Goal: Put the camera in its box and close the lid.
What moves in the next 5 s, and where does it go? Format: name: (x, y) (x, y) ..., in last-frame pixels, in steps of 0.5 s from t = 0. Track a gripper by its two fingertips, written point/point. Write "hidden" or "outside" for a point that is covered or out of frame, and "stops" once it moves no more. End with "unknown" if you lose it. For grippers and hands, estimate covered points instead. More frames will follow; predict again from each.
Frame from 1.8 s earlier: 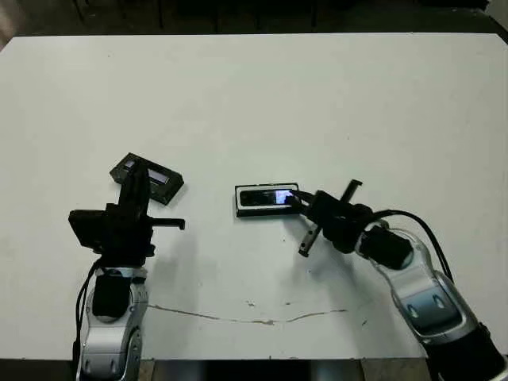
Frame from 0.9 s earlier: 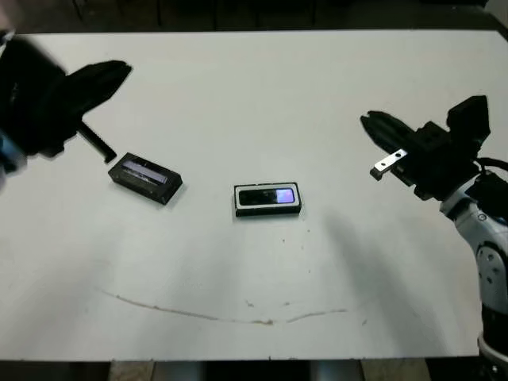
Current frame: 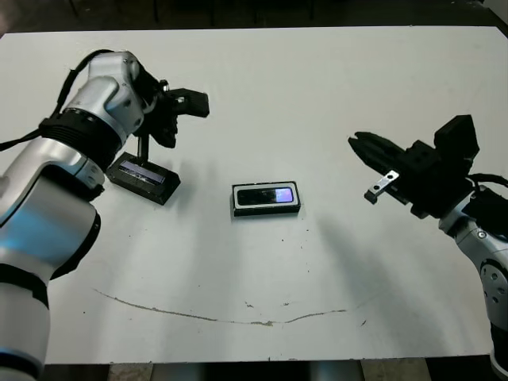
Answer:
black box lid with window: (145, 179) (145, 179) (130, 188) (110, 199) stops
left gripper: (167, 144)/(172, 147) (163, 168)/(170, 171) (148, 189)/(154, 192) (130, 209)/(136, 212) (171, 208)/(176, 212) (139, 144)/(152, 153) (111, 159)/(139, 176) (82, 173)/(127, 199) (54, 187)/(115, 222) (66, 194)/(127, 214) (77, 200)/(138, 205)
right gripper: (348, 140)/(355, 133) (345, 148)/(351, 141) (345, 152)/(351, 145) (346, 155)/(352, 148) (344, 156)/(350, 149) (340, 157)/(345, 152) (338, 159)/(344, 153) (337, 161)/(343, 155) (336, 164)/(341, 157) (337, 165)/(343, 159) (339, 166)/(345, 160)

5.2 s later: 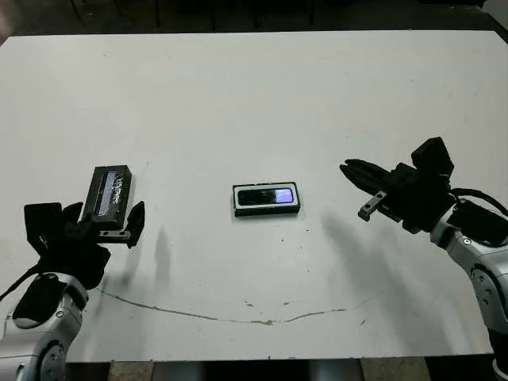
black box lid with window: (109, 199) (109, 199) (109, 199) (109, 199) (109, 199) (107, 196) (105, 192) (105, 193) (118, 174) (160, 148) (198, 158)
left gripper: (82, 202)/(143, 202) (82, 200)/(144, 198) (83, 198)/(144, 194) (83, 198)/(139, 192) (83, 198)/(133, 190) (85, 193)/(132, 189) (86, 188)/(131, 189) (88, 185)/(128, 190) (101, 162)/(140, 177) (145, 132)/(180, 161) (191, 140)/(213, 174)
right gripper: (340, 167)/(345, 161) (341, 168)/(347, 162) (343, 169)/(348, 164) (345, 171)/(350, 166) (346, 173)/(351, 167) (346, 172)/(352, 167) (347, 171)/(352, 167) (348, 172)/(354, 168) (350, 171)/(355, 165) (350, 165)/(354, 160) (348, 163)/(352, 158)

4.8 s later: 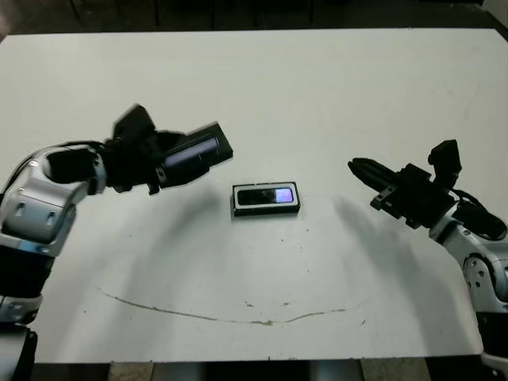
black box lid with window: (193, 153) (206, 166) (219, 179) (230, 188) (235, 192) (236, 195) (262, 195) (278, 198) (275, 198) (270, 198) (268, 198)
left gripper: (186, 134)/(210, 169) (200, 148)/(219, 182) (214, 161)/(229, 196) (226, 171)/(238, 206) (232, 175)/(243, 211) (232, 179)/(245, 216) (258, 178)/(271, 214) (275, 179)/(286, 216) (278, 179)/(283, 219) (267, 177)/(269, 222) (219, 167)/(230, 216)
right gripper: (348, 164)/(352, 159) (348, 162)/(352, 157) (348, 160)/(352, 156) (348, 159)/(353, 154) (349, 159)/(354, 154) (350, 160)/(355, 155) (354, 159)/(359, 154) (357, 162)/(362, 157) (363, 163)/(368, 158) (362, 164)/(367, 159) (357, 164)/(361, 160)

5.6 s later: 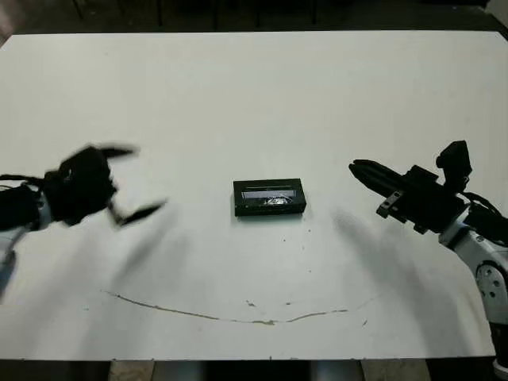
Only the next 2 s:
left gripper: (138, 150)/(167, 202) (212, 138)/(240, 154) (259, 165)/(268, 166) (269, 176)/(274, 177) (271, 180)/(277, 181)

